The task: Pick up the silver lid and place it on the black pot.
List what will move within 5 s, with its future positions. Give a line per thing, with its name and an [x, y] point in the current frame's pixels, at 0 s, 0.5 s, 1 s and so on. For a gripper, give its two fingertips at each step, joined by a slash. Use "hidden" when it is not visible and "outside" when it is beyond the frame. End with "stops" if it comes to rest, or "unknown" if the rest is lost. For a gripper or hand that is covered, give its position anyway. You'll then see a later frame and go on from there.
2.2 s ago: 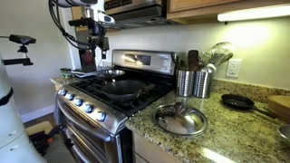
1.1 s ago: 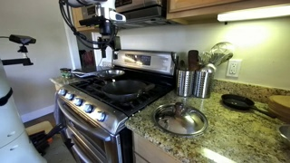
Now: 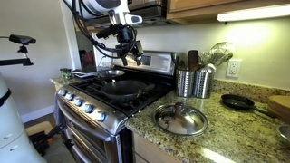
gripper: [139, 65]/[127, 65] [156, 67]/[143, 67] [172, 82]/[158, 79] [174, 84]/[160, 82] [181, 87]/[167, 84] [186, 100]/[173, 94] [187, 105]/[176, 99] [188, 107]/[176, 100] [186, 110]/[175, 102] [185, 112]/[175, 105] [183, 111]/[178, 108]

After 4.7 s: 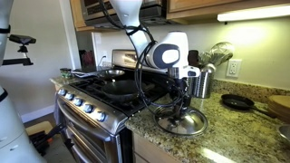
silver lid: [180, 119] [182, 119] [187, 112] [187, 93] [187, 74] [168, 69] [149, 70] [132, 74] [123, 80] [122, 84] [122, 87]
gripper: [184, 112]/[176, 107] [184, 111]/[178, 108] [188, 105]/[183, 102] [193, 85]/[186, 82] [190, 65]/[183, 64] [173, 58]/[167, 58] [153, 62]/[147, 61] [134, 67]/[129, 66] [126, 74]/[121, 72] [126, 78]/[121, 76] [127, 80]/[122, 79]

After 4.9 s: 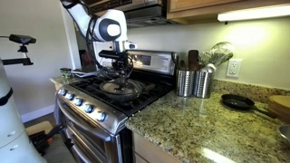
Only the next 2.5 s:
gripper: [127, 80]/[122, 79] [128, 80]/[123, 79] [129, 80]/[124, 79] [132, 79]/[123, 78] [135, 72]/[124, 71] [136, 68]/[125, 68]

